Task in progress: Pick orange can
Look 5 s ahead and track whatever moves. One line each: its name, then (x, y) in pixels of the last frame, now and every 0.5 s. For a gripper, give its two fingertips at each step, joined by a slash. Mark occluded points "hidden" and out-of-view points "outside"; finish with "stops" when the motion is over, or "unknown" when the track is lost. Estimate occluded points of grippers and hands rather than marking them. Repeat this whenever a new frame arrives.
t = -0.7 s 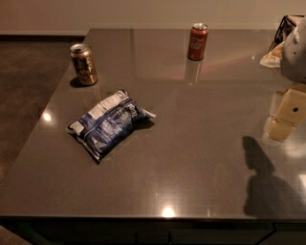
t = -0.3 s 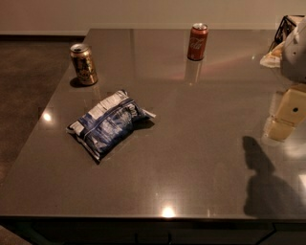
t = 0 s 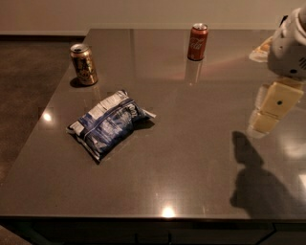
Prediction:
robot gripper: (255, 135)/(251, 57) (217, 116)/(221, 46) (185, 104)/(198, 40) (157, 95)/(175, 36) (131, 89)/(150, 34) (108, 83)/(128, 32) (96, 80)/(116, 32) (89, 79)/(109, 32) (85, 79)/(104, 33) (79, 78)/(97, 35) (72, 78)/(88, 36)

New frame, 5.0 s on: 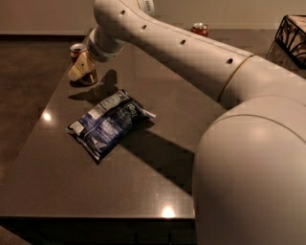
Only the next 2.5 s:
orange-gold soda can: (84, 65) (84, 65) (84, 65) (84, 63) (85, 59) (90, 55)
robot gripper: (72, 78)/(88, 36) (68, 76)/(85, 39) (64, 74)/(81, 42) (69, 67)/(79, 51) (71, 61)/(79, 49) (75, 56)/(84, 44)

